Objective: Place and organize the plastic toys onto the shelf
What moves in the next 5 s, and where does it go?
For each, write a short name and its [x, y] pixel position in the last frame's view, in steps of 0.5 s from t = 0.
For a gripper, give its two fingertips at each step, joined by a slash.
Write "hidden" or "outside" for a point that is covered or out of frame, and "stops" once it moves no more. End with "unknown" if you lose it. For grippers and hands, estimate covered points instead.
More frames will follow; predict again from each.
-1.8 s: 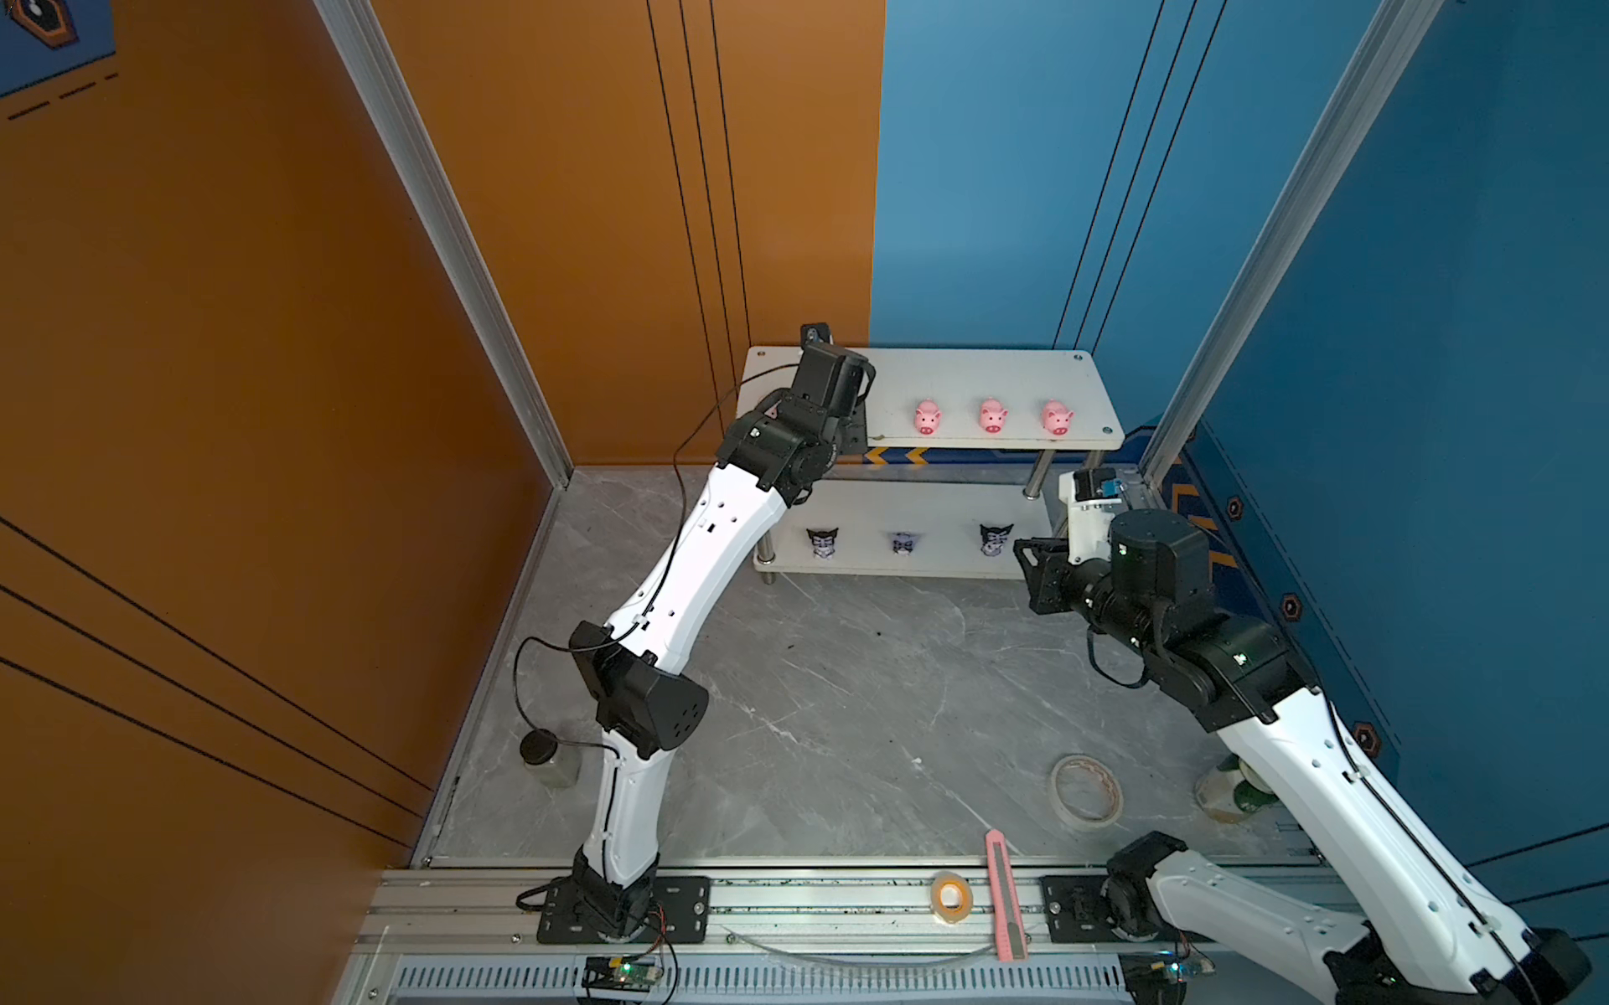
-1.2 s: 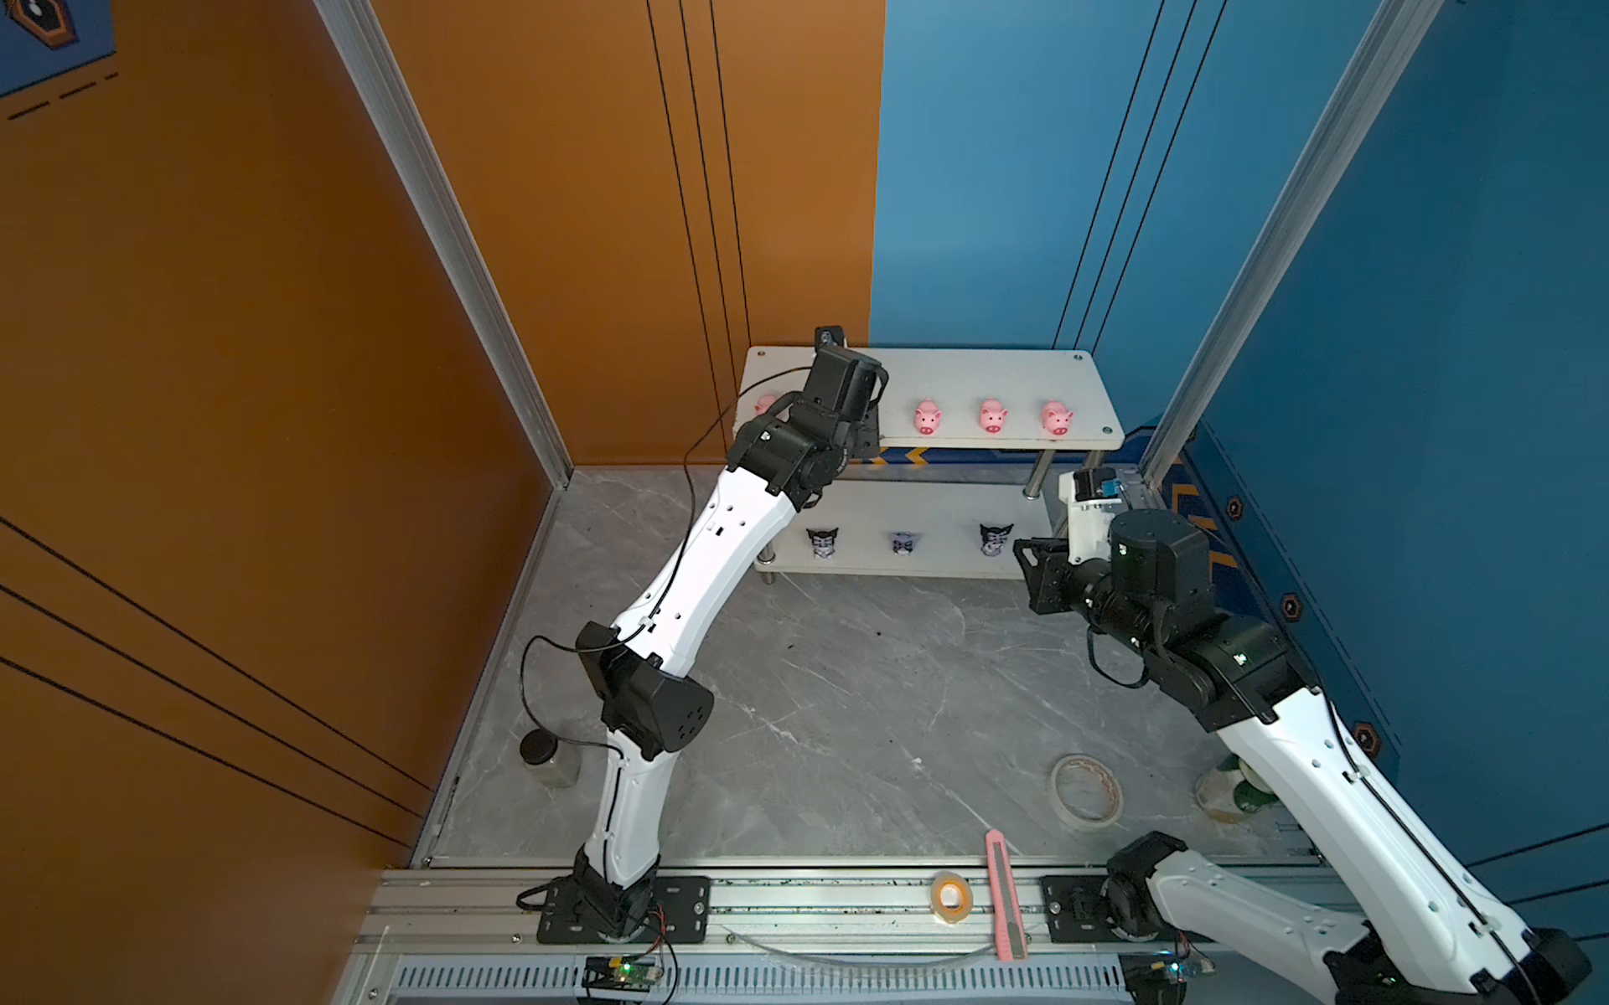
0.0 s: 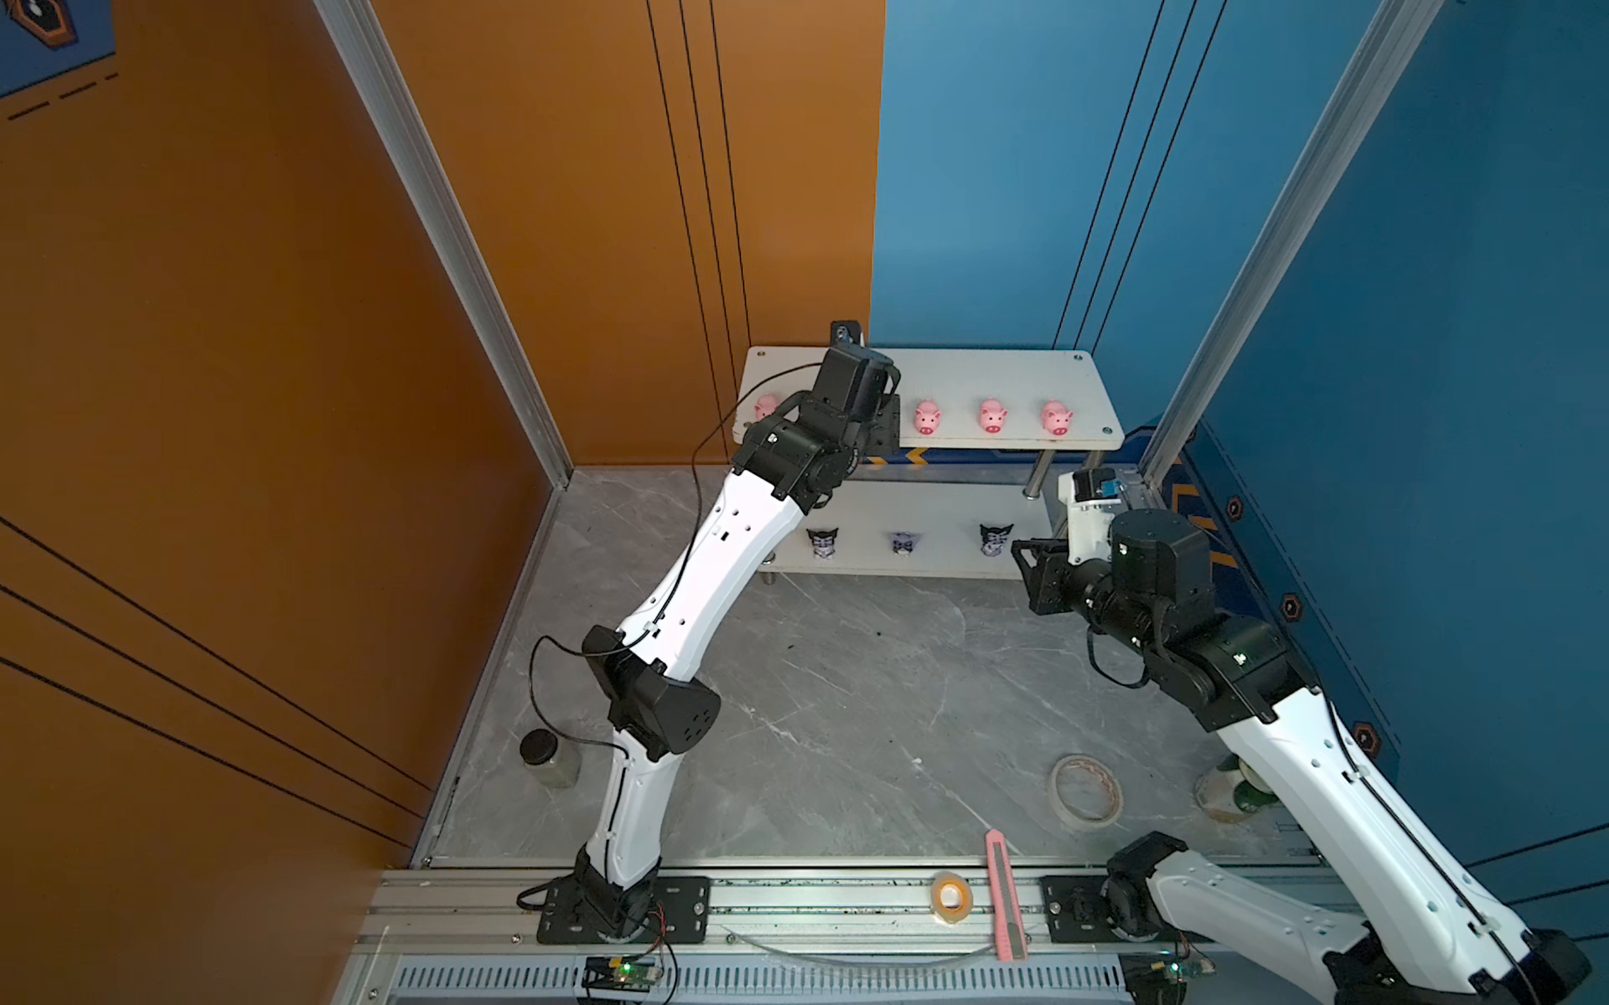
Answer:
robot's left gripper: [835, 410]/[888, 410] [777, 388]/[845, 390] [710, 416]/[772, 411] [733, 455]/[799, 456] [639, 569]/[720, 566] [693, 485]/[758, 482] [740, 416]/[793, 413] [748, 421]/[789, 420] [753, 419]/[788, 418] stops
robot's right gripper: [1013, 546]/[1030, 545] [1010, 547]/[1028, 546] [1010, 547]/[1029, 546] [1000, 548]/[1039, 546] [1022, 582]/[1095, 584] [1033, 593]/[1108, 596] [1021, 600]/[1093, 601] stops

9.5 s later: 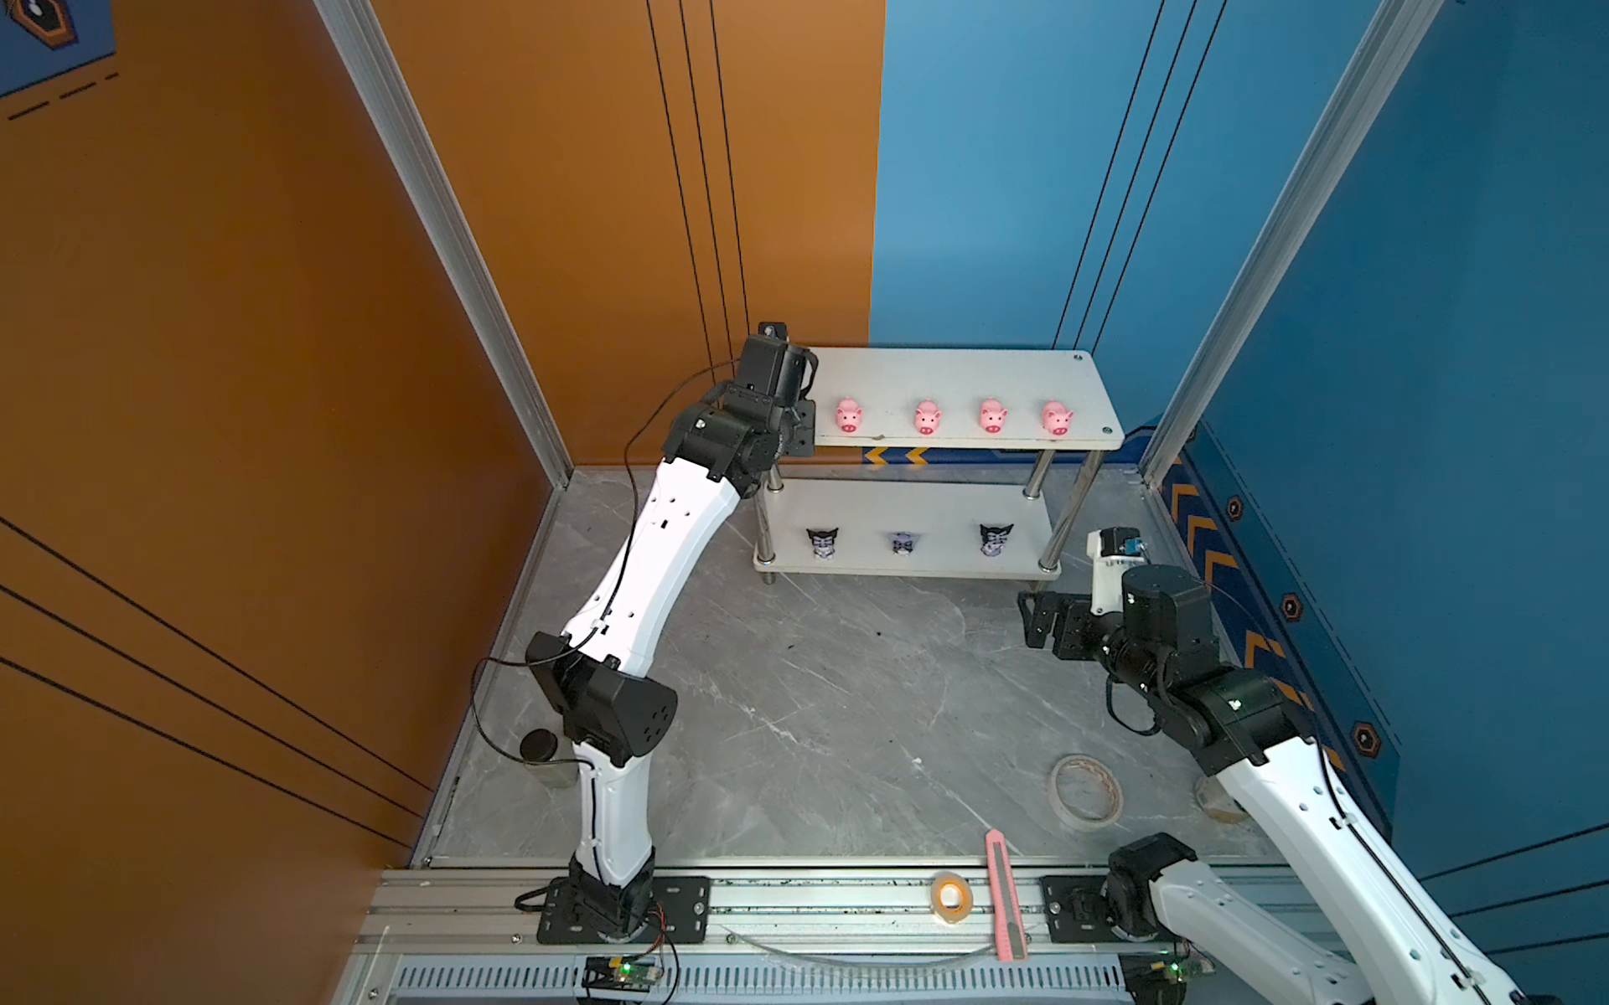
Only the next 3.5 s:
robot's left gripper: [768, 416]/[793, 417] [769, 412]/[794, 413] [761, 411]/[804, 413] [692, 397]/[777, 399] [711, 566]/[782, 575] [680, 614]/[747, 634] [652, 630]/[713, 640] [635, 614]/[694, 616]
robot's right gripper: [1021, 597]/[1088, 601] [1021, 597]/[1088, 601] [1021, 597]/[1088, 601] [1025, 596]/[1093, 600] [1037, 616]/[1106, 626] [1040, 637]/[1110, 638] [1038, 636]/[1105, 637] [1041, 612]/[1105, 615]

